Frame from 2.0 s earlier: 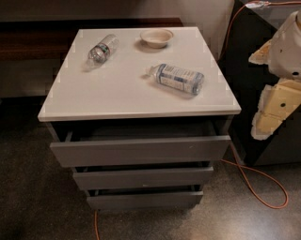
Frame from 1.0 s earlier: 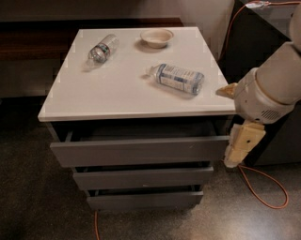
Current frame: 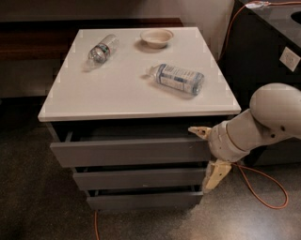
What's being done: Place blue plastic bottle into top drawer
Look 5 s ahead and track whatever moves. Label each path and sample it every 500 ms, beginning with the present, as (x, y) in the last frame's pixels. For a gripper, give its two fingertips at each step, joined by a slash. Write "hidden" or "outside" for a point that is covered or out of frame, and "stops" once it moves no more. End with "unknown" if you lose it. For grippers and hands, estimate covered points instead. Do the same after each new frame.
grey top drawer: (141, 137) (141, 137) (141, 137) (141, 138) (141, 140) (141, 143) (141, 146) (141, 148) stops
robot gripper: (190, 129)/(206, 191) (185, 128)/(198, 185) (184, 126)/(190, 177) (185, 133)/(187, 163) (188, 138)/(190, 156) (190, 144)/(191, 153) (191, 149)/(192, 158) (191, 152)/(193, 161) stops

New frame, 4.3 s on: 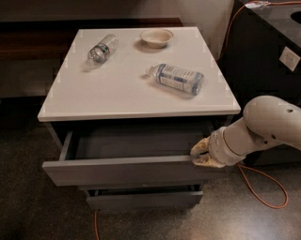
grey top drawer: (141, 149) (141, 149) (141, 149) (141, 150) (141, 151) (141, 151) (141, 151) (141, 151) (141, 151) (141, 152) (141, 156)
robot gripper: (191, 153)/(193, 162) (191, 153)/(193, 162) (192, 149)/(198, 171) (194, 143)/(205, 185) (196, 136)/(213, 199) (196, 129)/(207, 185) (196, 132)/(200, 158) (194, 138)/(195, 141) (188, 146)/(189, 149) (183, 151)/(184, 155) (183, 158)/(184, 162)

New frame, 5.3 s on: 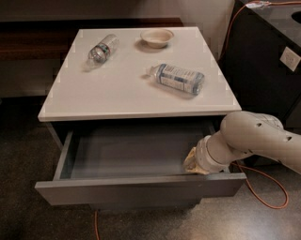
grey top drawer: (141, 161) (141, 170) (141, 175) stops
robot gripper: (184, 165)/(186, 169) (189, 178)/(190, 183) (190, 187)/(191, 192) (192, 190)/(194, 195) (195, 177)/(197, 182) (197, 158)/(198, 163) (195, 138)/(197, 143) (193, 118)/(198, 133) (191, 92)/(204, 141) (193, 76)/(210, 144) (198, 60)/(206, 128)

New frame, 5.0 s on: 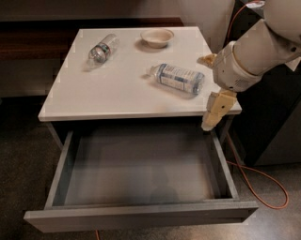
blue-labelled plastic bottle: (177, 78) (177, 78) (177, 78) (177, 78) (177, 78) (176, 78) (173, 76) (173, 81) (169, 94) (164, 111) (158, 127)
robot gripper: (198, 60)/(206, 128) (198, 51)/(199, 112) (201, 46)/(194, 99) (203, 53)/(190, 97) (199, 58)/(186, 97) (194, 63)/(182, 95) (186, 70)/(178, 92) (184, 74)/(179, 94) (180, 85)/(177, 106) (174, 100)/(172, 123) (168, 114)/(167, 141)

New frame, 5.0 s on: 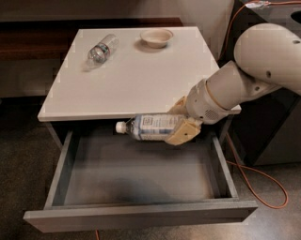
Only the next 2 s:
blue-labelled plastic bottle: (158, 127) (160, 143) (164, 154) (166, 159) (164, 159)
robot gripper: (168, 114)/(167, 141) (168, 130)/(168, 155) (172, 143)/(173, 165) (174, 147)/(173, 170) (173, 150)/(171, 171)

